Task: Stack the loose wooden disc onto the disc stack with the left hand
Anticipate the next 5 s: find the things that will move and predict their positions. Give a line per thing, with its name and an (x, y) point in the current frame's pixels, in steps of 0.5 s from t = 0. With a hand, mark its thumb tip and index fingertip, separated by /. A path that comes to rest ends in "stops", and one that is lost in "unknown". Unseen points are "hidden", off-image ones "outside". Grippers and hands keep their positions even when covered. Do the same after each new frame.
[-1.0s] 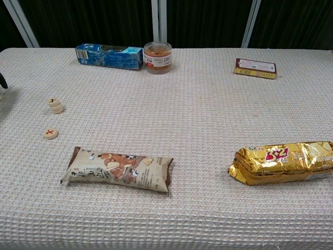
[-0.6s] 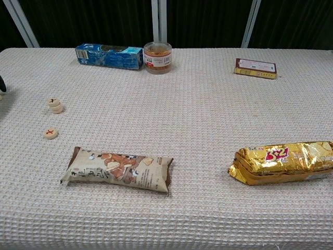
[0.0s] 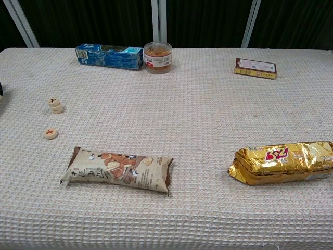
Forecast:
wooden disc with red character: (0, 97) (3, 89) (37, 91) (54, 95) (53, 97) stops
left robot hand: (0, 103)/(2, 95) (3, 93)/(8, 86) (36, 95)/(43, 88) (52, 99)/(59, 92) (52, 102)/(59, 94) (52, 103)/(58, 96) (51, 103)/(58, 97) (49, 102)/(57, 94) (43, 102)/(55, 89) (41, 138)/(56, 122) (44, 136)/(56, 124)

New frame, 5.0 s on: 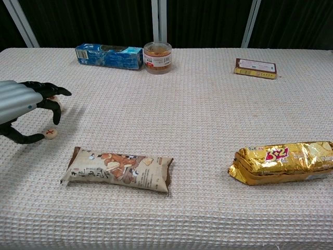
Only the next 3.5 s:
wooden disc with red cross mark: (50, 134) (51, 133) (48, 118) (45, 93) (47, 93) (51, 96) stops
left robot hand: (44, 136)/(56, 124) (46, 139)/(56, 128) (45, 124)/(53, 113) (42, 98)/(49, 87) (45, 97)/(50, 87) (48, 100)/(54, 92) (45, 98)/(52, 88) (33, 90)/(44, 75)

